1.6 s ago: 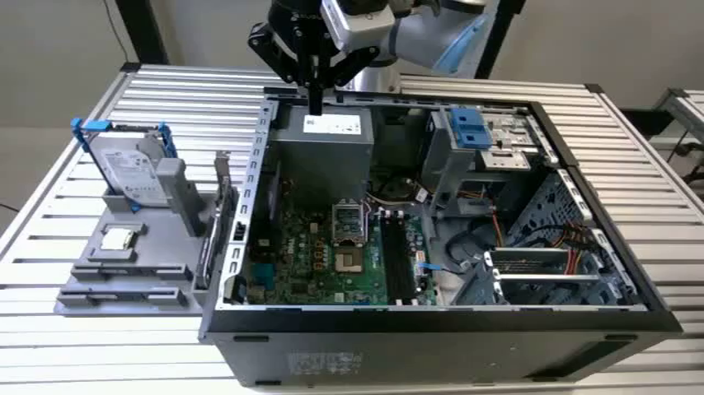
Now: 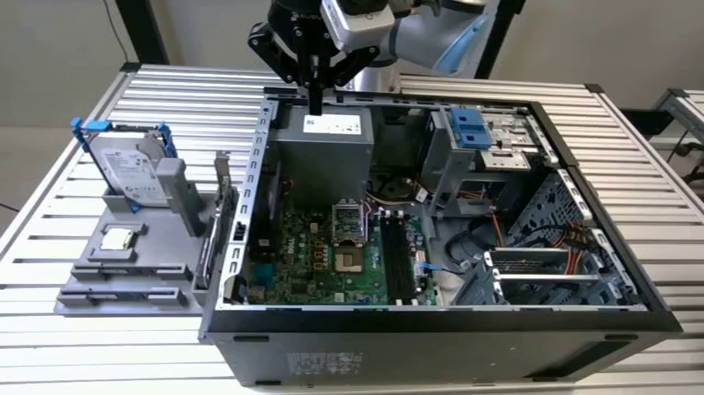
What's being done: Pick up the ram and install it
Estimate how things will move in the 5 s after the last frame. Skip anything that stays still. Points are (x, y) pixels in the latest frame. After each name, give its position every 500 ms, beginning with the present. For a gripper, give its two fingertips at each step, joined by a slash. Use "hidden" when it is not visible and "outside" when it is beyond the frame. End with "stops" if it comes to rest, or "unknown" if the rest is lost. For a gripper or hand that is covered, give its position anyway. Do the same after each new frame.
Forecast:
gripper: (318, 110)/(318, 110) (315, 110)/(315, 110) (312, 110)/(312, 110) (308, 110)/(308, 110) (305, 110)/(305, 110) (303, 110)/(303, 110) (300, 110)/(300, 110) (297, 110)/(297, 110) (294, 109)/(294, 109) (291, 109)/(291, 109) (287, 109)/(287, 109)

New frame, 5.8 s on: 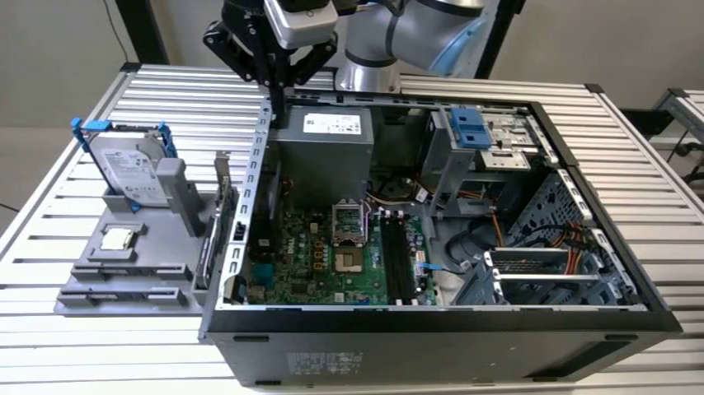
gripper: (282, 109)/(282, 109) (280, 109)/(280, 109) (277, 109)/(277, 109) (275, 109)/(275, 109) (273, 109)/(273, 109) (270, 109)/(270, 109) (267, 109)/(267, 109) (265, 109)/(265, 109) (262, 108)/(262, 108) stops

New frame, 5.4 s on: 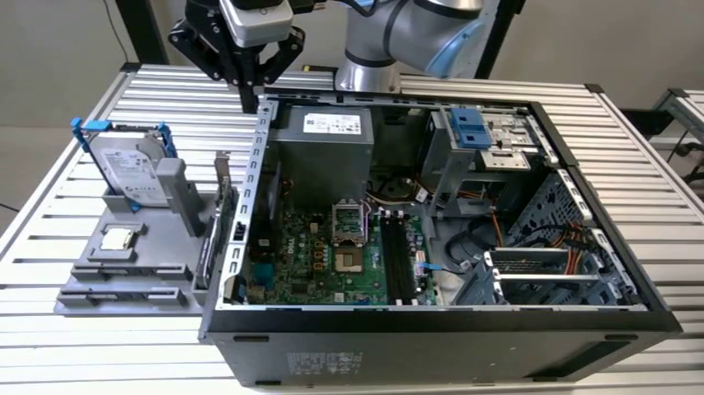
gripper: (253, 108)/(253, 108) (249, 108)/(249, 108) (244, 108)/(244, 108) (240, 108)/(240, 108) (237, 108)/(237, 108) (235, 108)/(235, 108) (233, 107)/(233, 107) (229, 107)/(229, 107) (226, 107)/(226, 107) (221, 106)/(221, 106) (213, 106)/(213, 106)

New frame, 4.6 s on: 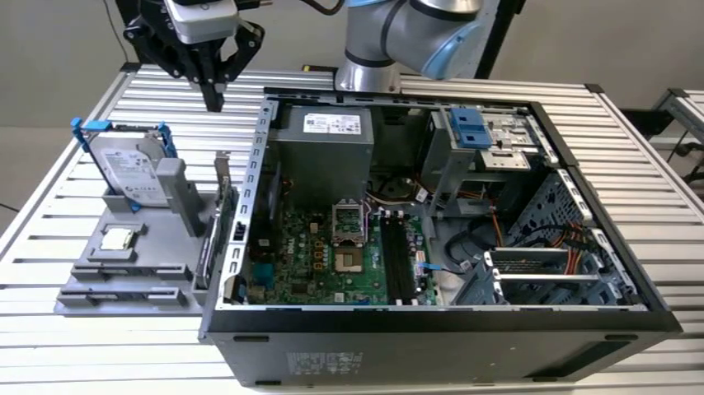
gripper: (219, 106)/(219, 106) (211, 106)/(211, 106) (202, 105)/(202, 105) (193, 105)/(193, 105) (183, 105)/(183, 105) (173, 104)/(173, 104) (163, 104)/(163, 104) (153, 104)/(153, 104) (143, 103)/(143, 103) (133, 103)/(133, 103) (123, 103)/(123, 103)

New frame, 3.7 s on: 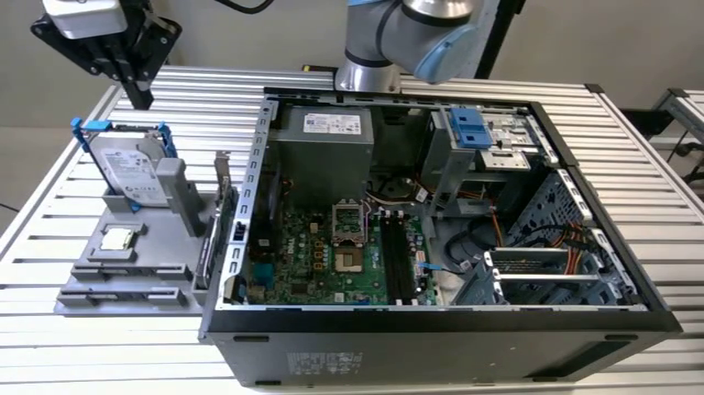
gripper: (149, 103)/(149, 103) (139, 103)/(139, 103) (129, 103)/(129, 103) (120, 103)/(120, 103) (112, 102)/(112, 102) (108, 102)/(108, 102) (105, 102)/(105, 102) stops

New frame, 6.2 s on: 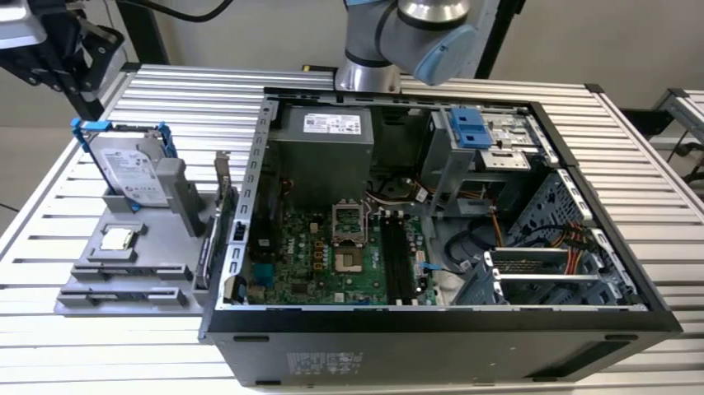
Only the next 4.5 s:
gripper: (96, 113)/(96, 113) (93, 116)/(93, 116) (90, 120)/(90, 120) (86, 123)/(86, 123) (83, 127)/(83, 127) (79, 130)/(79, 130) (76, 134)/(76, 134) (72, 137)/(72, 137) (68, 141)/(68, 141) (65, 145)/(65, 145)

